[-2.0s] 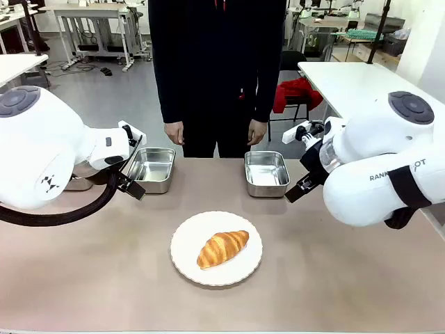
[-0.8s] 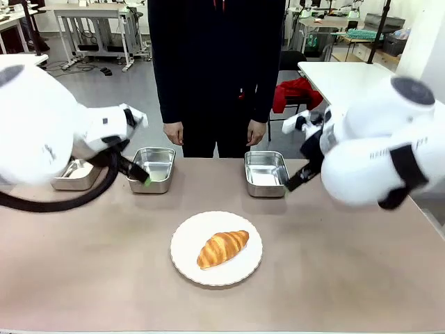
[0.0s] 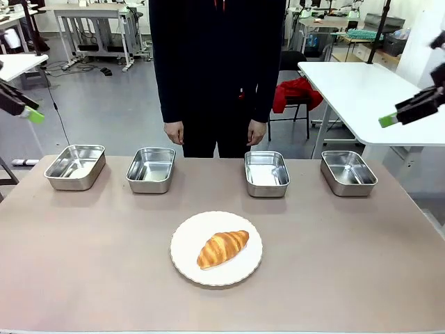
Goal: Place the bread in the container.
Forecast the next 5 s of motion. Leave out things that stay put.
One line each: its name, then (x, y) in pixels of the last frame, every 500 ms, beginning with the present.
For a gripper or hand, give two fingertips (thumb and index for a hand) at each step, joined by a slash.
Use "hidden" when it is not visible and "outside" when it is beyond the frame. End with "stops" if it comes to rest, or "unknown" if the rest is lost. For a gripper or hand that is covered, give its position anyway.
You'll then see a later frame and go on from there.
robot's left gripper: (41, 122)/(38, 109) (51, 122)/(48, 110) (9, 115)/(3, 104) outside outside outside stops
robot's right gripper: (397, 114)/(381, 126) (392, 115)/(377, 127) (436, 106)/(421, 118) outside/(440, 115) outside/(444, 108) outside stops

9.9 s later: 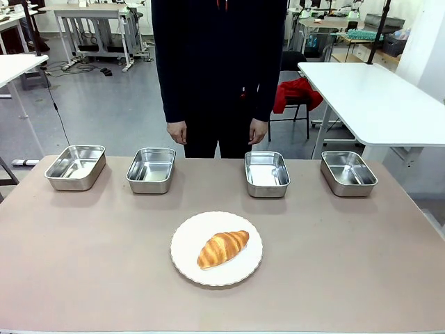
hand on the left: (185, 141)/(184, 144) (184, 141)/(182, 144) (183, 141)/(182, 144) (183, 141)/(182, 144) (169, 140)/(165, 144) (151, 139)/(144, 145) (134, 138)/(123, 145) (119, 139)/(101, 145) (110, 141)/(88, 145) stops
hand on the right: (251, 140)/(249, 144) (250, 140)/(248, 144) (250, 140)/(248, 144) (250, 140)/(248, 144) (250, 140)/(248, 144) (250, 140)/(248, 144) (250, 140)/(248, 144) (254, 140)/(252, 144) (261, 140)/(259, 144) (277, 137)/(275, 141) (282, 138)/(279, 141)

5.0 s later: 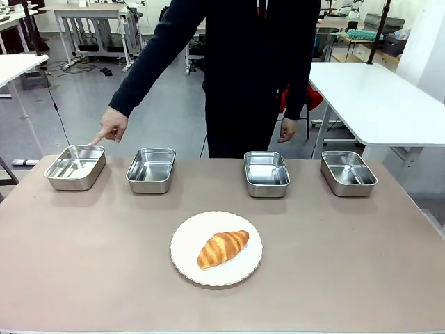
hand on the right: (282, 138)/(279, 141) (277, 139)/(275, 143) (254, 144)/(252, 148) (256, 143)/(254, 146) (254, 141)/(252, 145) stops
robot's left gripper: outside outside (51, 97)/(38, 86) (144, 200)/(128, 179) (172, 224)/(156, 200) (181, 225)/(165, 200) (220, 233)/(201, 210) (235, 248)/(214, 225) (235, 259)/(215, 235) (235, 263)/(217, 239) (233, 262)/(219, 243)

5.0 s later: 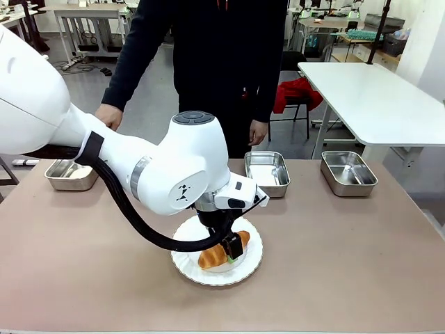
golden croissant: (223, 249) (223, 249) (224, 245) (212, 212) (178, 158) (139, 141) (110, 137) (85, 143) (75, 150) (77, 154) (77, 160)
robot's left gripper: (233, 262)/(219, 243) (231, 259)/(219, 243) (229, 257)/(221, 246) (229, 225)/(220, 216) (159, 143)/(148, 138) (130, 137)/(119, 133) (122, 138)/(110, 134) (88, 146)/(76, 143) (79, 152)/(67, 150) (89, 155)/(64, 150) (86, 154)/(62, 150)

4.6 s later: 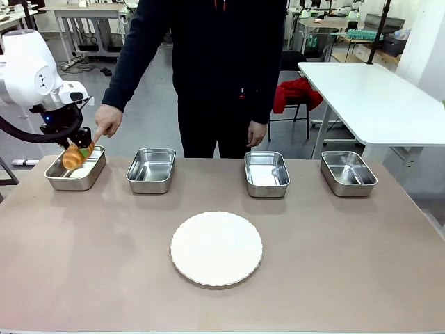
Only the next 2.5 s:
golden croissant: (78, 154) (76, 161) (75, 168) stops
hand on the left: (106, 135)/(90, 145) (106, 135)/(89, 145) (106, 135)/(89, 145) (105, 136)/(89, 138) (179, 136)/(175, 139) (186, 139)/(185, 143)
robot's left gripper: (87, 155)/(68, 152) (86, 153)/(61, 149) (85, 153)/(59, 149) (85, 153)/(59, 149) (81, 137)/(53, 134) (65, 155)/(32, 152)

